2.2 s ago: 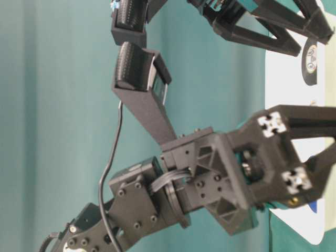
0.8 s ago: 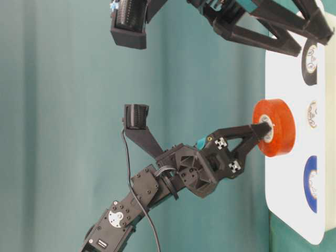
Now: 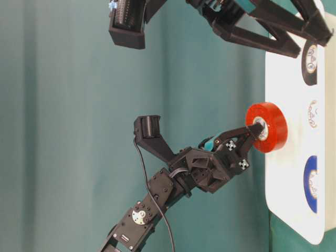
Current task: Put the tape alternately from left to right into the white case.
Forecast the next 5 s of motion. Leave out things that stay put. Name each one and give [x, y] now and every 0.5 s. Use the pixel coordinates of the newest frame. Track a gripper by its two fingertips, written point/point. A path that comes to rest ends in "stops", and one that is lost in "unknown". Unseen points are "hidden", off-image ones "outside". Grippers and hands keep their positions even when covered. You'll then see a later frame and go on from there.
red tape roll: [267, 127] [289, 122] [295, 121] stops
robot's left gripper: [250, 127]/[252, 126] [244, 130]/[265, 124] [244, 141]/[265, 135] [229, 133]/[252, 131] [249, 148]/[270, 147] [276, 174]/[297, 176] [287, 181]/[310, 186] stops
robot's right gripper: [320, 44]/[293, 54] [320, 44]/[294, 54] [321, 43]/[295, 53] [322, 42]/[296, 52] [322, 42]/[295, 52] [322, 42]/[295, 53] [320, 44]/[295, 54] outside/[307, 49] outside/[334, 29] outside outside

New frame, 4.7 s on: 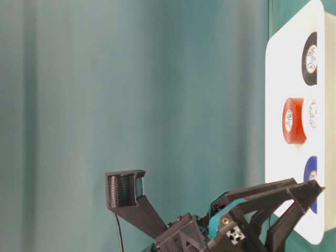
yellow tape roll: hidden hidden hidden hidden hidden hidden hidden [265, 121] [262, 143] [265, 153] [272, 158]
robot's left gripper: [287, 181]/[310, 185] [287, 180]/[311, 184] [288, 181]/[311, 185] [289, 181]/[312, 185] [289, 181]/[313, 186] [293, 185]/[318, 191] [299, 188]/[326, 197] [301, 188]/[329, 198] [303, 188]/[332, 199] [307, 192]/outside [307, 191]/outside
robot's right gripper: outside outside outside outside outside [329, 52]/[318, 54] [267, 100]/[261, 98] [249, 128]/[245, 123] [246, 154]/[242, 148] [258, 155]/[254, 150] [258, 162]/[247, 150]

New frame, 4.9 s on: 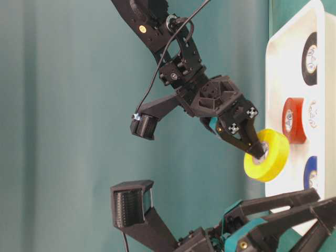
yellow tape roll: [267, 155] [298, 171] stops
robot's left gripper: [307, 191]/outside [306, 191]/[335, 203] [307, 191]/outside [307, 191]/outside [307, 191]/outside [307, 191]/outside [331, 206]/outside outside outside outside outside
robot's right gripper: [256, 160]/[249, 152] [260, 162]/[247, 148] [266, 148]/[252, 137] [280, 140]/[261, 136] [329, 114]/[298, 124] [333, 112]/[301, 123] [333, 112]/[301, 123] [333, 112]/[300, 123] outside/[304, 123] stops

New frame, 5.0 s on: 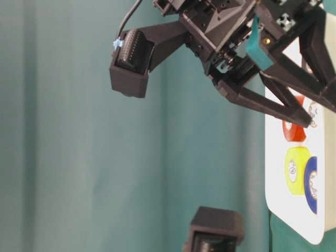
teal tape roll: hidden hidden [327, 229] [307, 205] [283, 175] [258, 144] [258, 122] [279, 106] [287, 94] [288, 89] [288, 89]
robot's left gripper: outside outside [330, 241]/[332, 244] [273, 203]/[274, 204] [250, 185]/[251, 184] [244, 145]/[246, 144] [242, 119]/[244, 118] [233, 120]/[249, 113] [229, 128]/[255, 120] [227, 139]/[254, 134] [248, 156]/[277, 159]

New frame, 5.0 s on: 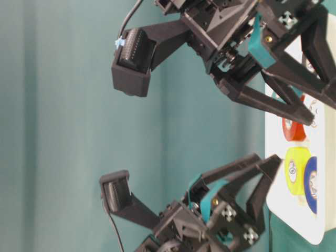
robot's left gripper: [247, 155]/[276, 158] [270, 171]/[302, 184] [275, 175]/[307, 188] [278, 187]/[311, 206] [270, 225]/outside [254, 251]/outside outside outside outside outside outside
robot's right gripper: outside/[305, 121] outside/[306, 122] outside/[306, 122] [324, 97]/[293, 111] [293, 69]/[267, 87] [290, 48]/[263, 67] [270, 17]/[247, 41] outside/[228, 20] outside outside outside

